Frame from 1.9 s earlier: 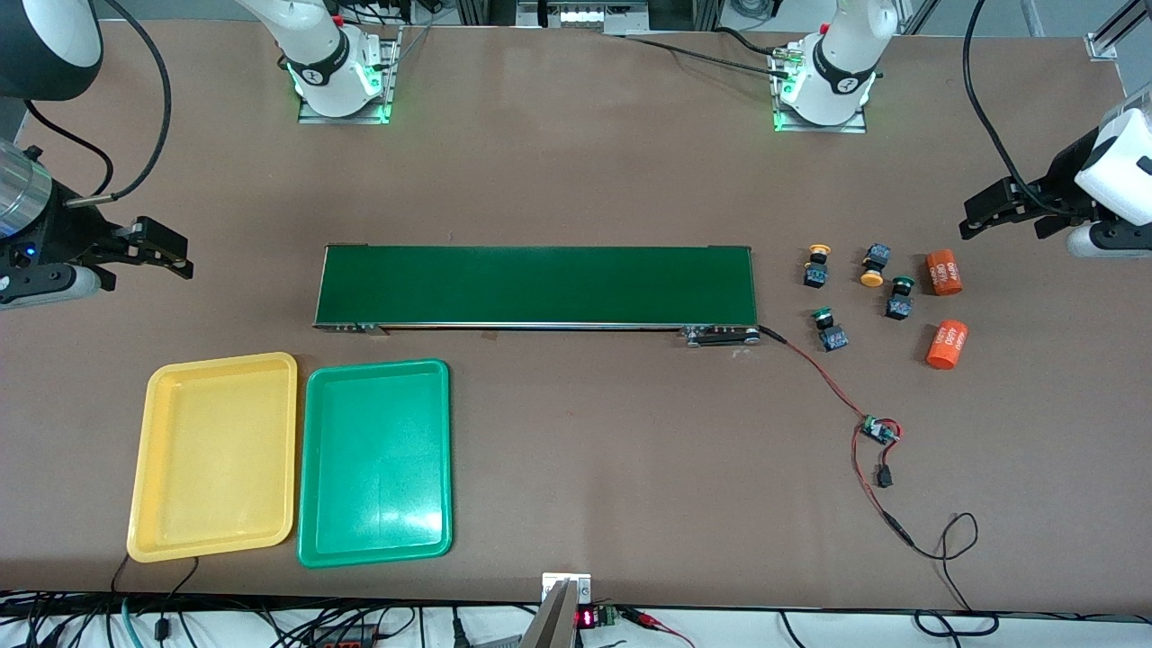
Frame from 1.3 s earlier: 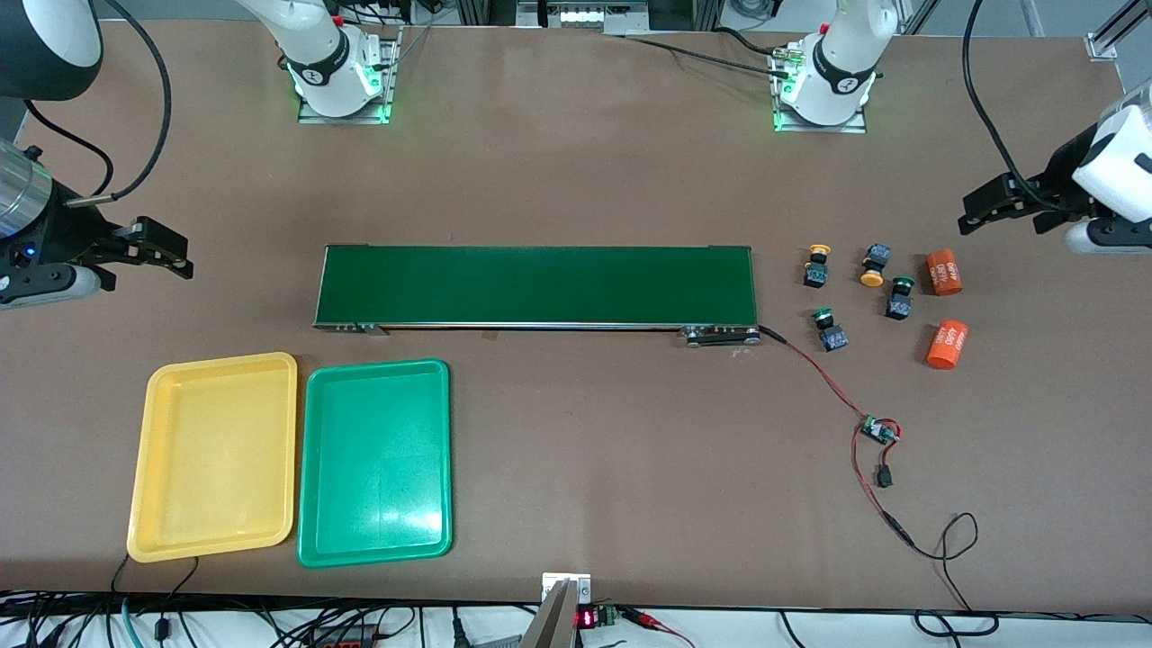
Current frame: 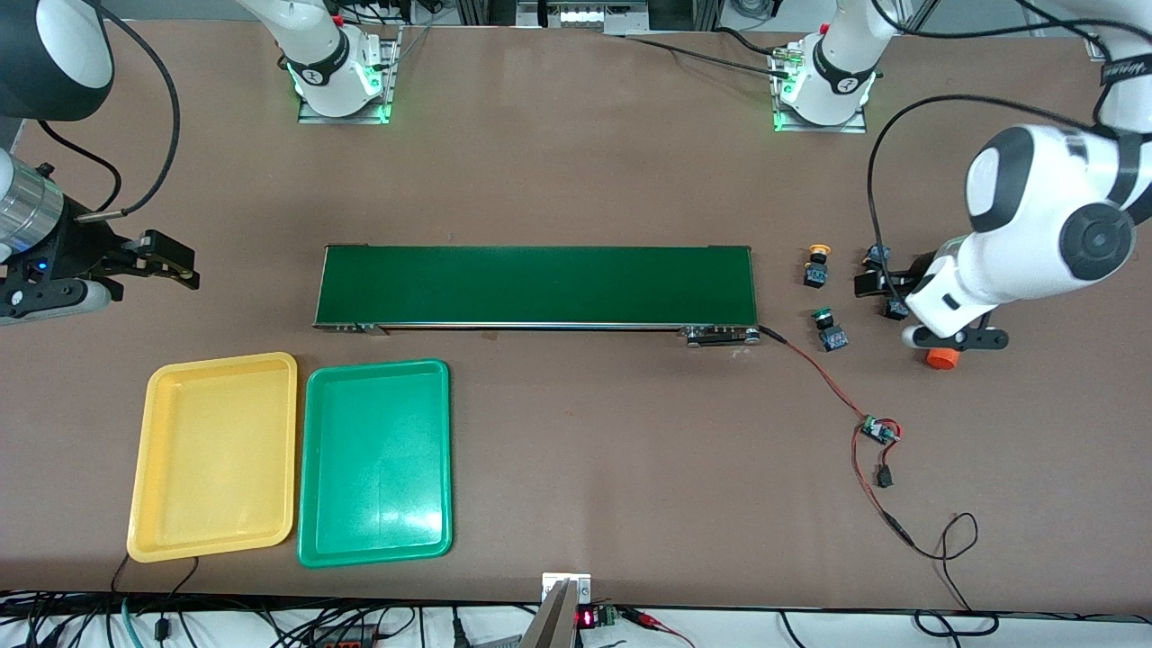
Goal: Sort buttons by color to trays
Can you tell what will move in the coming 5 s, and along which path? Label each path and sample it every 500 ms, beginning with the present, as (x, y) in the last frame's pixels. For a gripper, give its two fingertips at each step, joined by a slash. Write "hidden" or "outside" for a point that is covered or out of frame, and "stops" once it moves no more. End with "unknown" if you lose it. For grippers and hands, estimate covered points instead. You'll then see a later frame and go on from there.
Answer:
green-capped push button: (830, 329) (830, 329) (830, 329) (830, 329) (830, 329) (831, 329) hidden hidden hidden hidden (680, 281)
robot's left gripper: (859, 291)/(913, 293) (833, 313)/(881, 307) (810, 329)/(854, 319) (815, 339)/(859, 330) (815, 339)/(848, 332) (825, 342)/(844, 338) (731, 292)/(753, 295) (695, 269)/(715, 275) (689, 281)/(709, 286) (685, 293)/(730, 303) (765, 320)/(813, 320)
robot's right gripper: (124, 294)/(194, 284) (125, 295)/(195, 285) (146, 305)/(212, 295) (153, 297)/(217, 287) (152, 297)/(217, 287) (149, 295)/(213, 287) (146, 294)/(210, 285) (158, 278)/(219, 271) (202, 244)/(256, 238) (226, 236)/(279, 229) (314, 237)/(366, 234)

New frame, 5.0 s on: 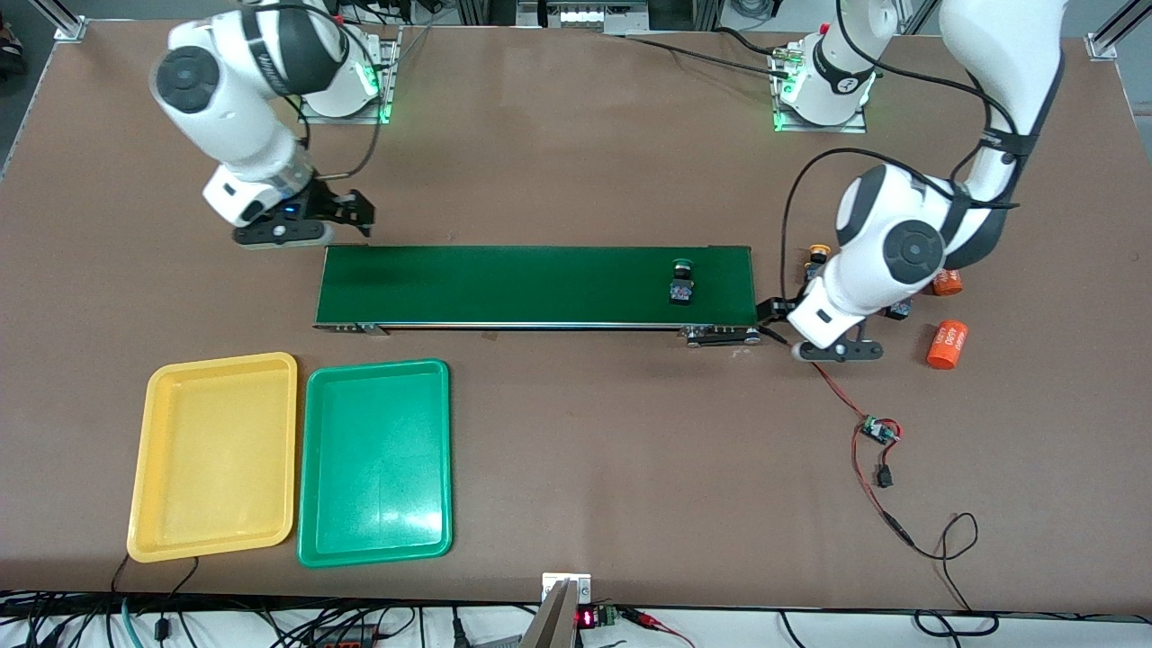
green-capped push button: (680, 281) (670, 281) (659, 281) (648, 281) (636, 281) (625, 281) (615, 281) (602, 281) (592, 281) (580, 281) (569, 281)
robot's left gripper: (765, 320)/(813, 320) (818, 317)/(866, 311) (835, 292)/(880, 291) (858, 301)/(906, 302) (870, 303)/(918, 313) (935, 329)/(986, 349) (938, 348)/(985, 371) (938, 345)/(982, 370) (929, 337)/(972, 362) (928, 333)/(970, 353) (932, 336)/(958, 348)
robot's right gripper: (314, 237)/(366, 234) (365, 240)/(417, 239) (393, 247)/(444, 253) (400, 256)/(451, 261) (400, 256)/(451, 261) (401, 256)/(451, 261) (397, 262)/(448, 261) (399, 266)/(450, 264) (406, 267)/(457, 266) (432, 273)/(483, 273) (448, 278)/(499, 280)

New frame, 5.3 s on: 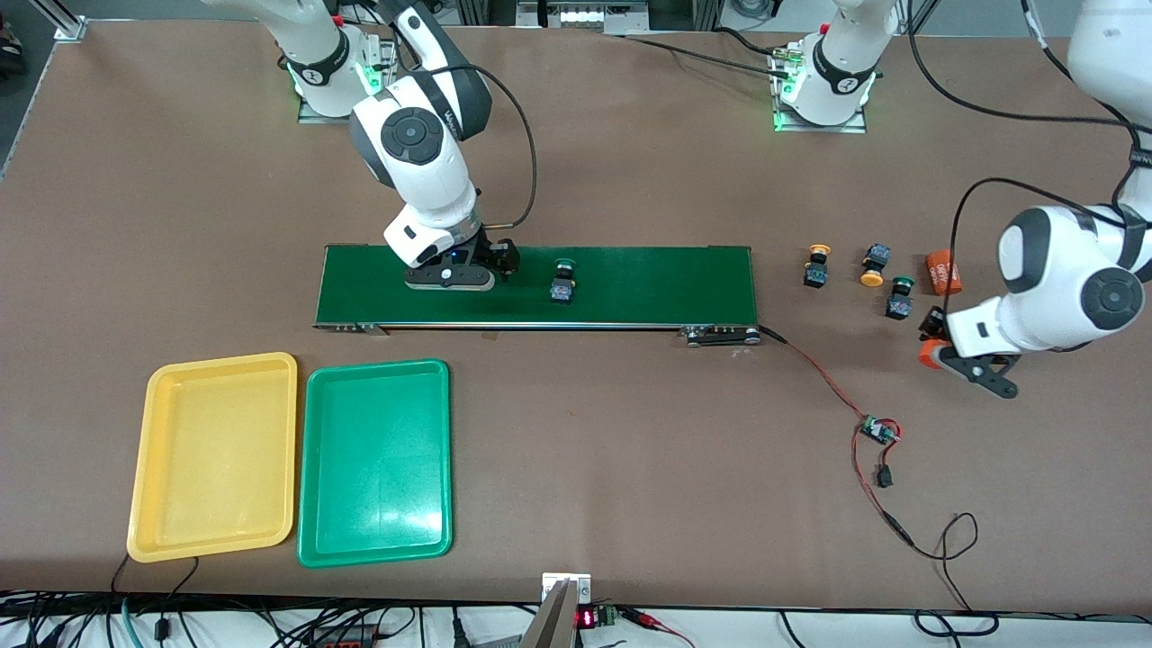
green-capped push button: (562, 281) (551, 281) (540, 281) (529, 281) (520, 281) hidden hidden hidden hidden hidden hidden
orange cylinder: (936, 344) (819, 312) (724, 286) (698, 279) (686, 273) (680, 277) (669, 282) (658, 283) (647, 281) (637, 280) (626, 278)
robot's left gripper: (924, 337)/(947, 350) (806, 291)/(823, 313) (726, 274)/(732, 298) (699, 264)/(700, 288) (703, 255)/(706, 301) (777, 288)/(795, 333) (804, 297)/(842, 332) (799, 286)/(844, 302) (794, 271)/(837, 278) (788, 263)/(827, 271) (795, 270)/(813, 276)
robot's right gripper: (451, 277)/(502, 279) (463, 278)/(513, 281) (464, 279)/(514, 283) (464, 279)/(514, 283) (473, 278)/(522, 283) (480, 282)/(526, 286) (491, 285)/(518, 287) (490, 287)/(512, 287) (436, 313)/(461, 313) (327, 373)/(353, 373) (305, 426)/(329, 425)

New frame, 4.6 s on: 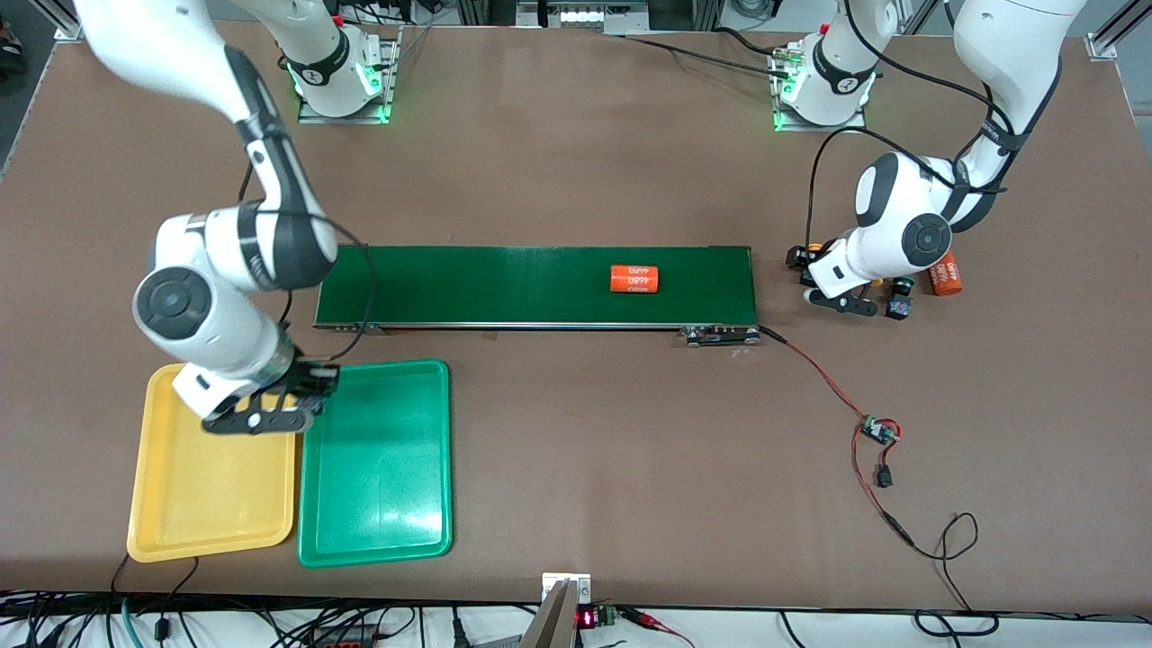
orange cylinder: (634, 279) (623, 277) (612, 277) (602, 277) (591, 277) (579, 277) (568, 277) (558, 277) (547, 277) (535, 277) (526, 277)
yellow-capped push button: (814, 265) (810, 272) hidden hidden (718, 281) (710, 281) (699, 281) (688, 281) (677, 281) (667, 281) (656, 281)
robot's left gripper: (790, 264)/(821, 271) (796, 278)/(814, 285) (758, 283)/(778, 290) (721, 275)/(742, 278) (702, 282)/(730, 285) (730, 292)/(777, 291) (813, 298)/(857, 287) (830, 270)/(876, 277) (846, 265)/(892, 277) (857, 254)/(901, 267) (846, 248)/(888, 261)
robot's right gripper: (301, 392)/(327, 391) (313, 433)/(337, 432) (325, 437)/(348, 436) (331, 435)/(353, 433) (322, 436)/(359, 434) (305, 433)/(354, 431) (276, 398)/(332, 396) (257, 311)/(315, 308) (265, 235)/(322, 230) stops

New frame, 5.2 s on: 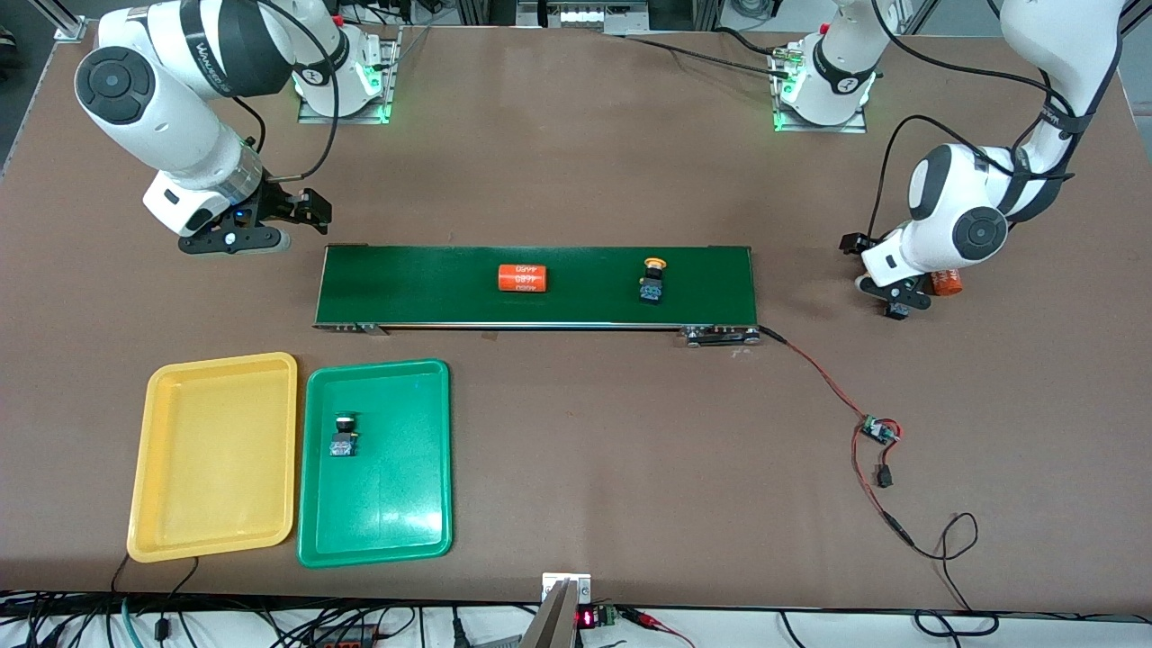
orange cylinder: (522, 277) (510, 277) (498, 277) (487, 277) (477, 277) (466, 277) (454, 277) (444, 277) (435, 277) (425, 277) (415, 277)
yellow-capped push button: (652, 281) (640, 281) (630, 281) (618, 281) (607, 281) (596, 281) (586, 281) (575, 281) (565, 281) (555, 281) (544, 281)
yellow-capped push button: hidden (873, 265) hidden hidden hidden (724, 273) (702, 277) (692, 277) (684, 277) (672, 277) (662, 277)
robot's left gripper: (847, 250)/(889, 263) (856, 253)/(898, 266) (866, 252)/(884, 259) (847, 272)/(866, 280) (763, 265)/(785, 268) (709, 259)/(729, 261) (691, 265)/(718, 268) (721, 285)/(770, 286) (844, 303)/(891, 300) (918, 284)/(965, 284) (926, 260)/(971, 258)
robot's right gripper: (264, 235)/(321, 230) (268, 238)/(325, 234) (298, 244)/(354, 242) (332, 248)/(385, 247) (350, 244)/(403, 245) (353, 245)/(406, 247) (353, 245)/(406, 247) (355, 245)/(407, 248) (389, 248)/(441, 252) (421, 252)/(472, 258) (437, 257)/(487, 266)

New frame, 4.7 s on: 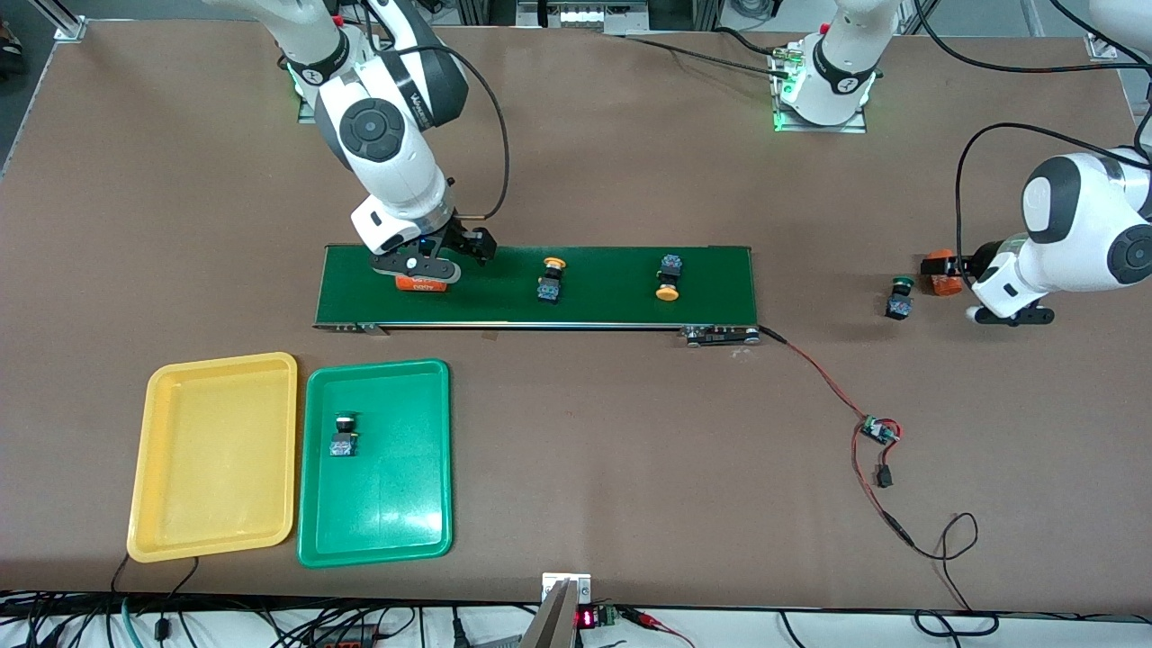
orange cylinder: (421, 277) (410, 277) (400, 277) (390, 277) (380, 277) (371, 277) (362, 277) (354, 276) (347, 275) hidden (326, 275)
yellow-capped push button: (551, 281) (540, 281) (530, 281) (521, 281) (511, 281) (506, 281) hidden hidden hidden hidden (205, 317)
yellow-capped push button: (668, 277) (658, 277) (648, 277) (638, 277) (628, 277) (620, 277) (611, 277) (602, 277) (592, 277) (582, 277) (574, 277)
orange cylinder: (943, 272) (943, 272) (943, 272) (943, 271) (932, 274) (914, 283) hidden (736, 275) (722, 271) (708, 275) (702, 281)
robot's left gripper: (923, 269)/(969, 269) (929, 264)/(973, 261) (928, 272)/(970, 269) (924, 272)/(953, 270) (923, 269)/(946, 270) (879, 281)/(903, 293) (787, 270)/(804, 291) (751, 265)/(757, 290) (726, 261)/(727, 285) (710, 262)/(711, 291) (750, 279)/(759, 325)
robot's right gripper: (429, 255)/(480, 262) (440, 258)/(490, 268) (443, 260)/(493, 271) (447, 261)/(495, 273) (461, 272)/(510, 280) (464, 276)/(513, 281) (482, 282)/(509, 285) (486, 284)/(505, 285) (431, 292)/(452, 293) (275, 307)/(300, 304) (178, 340)/(202, 337)

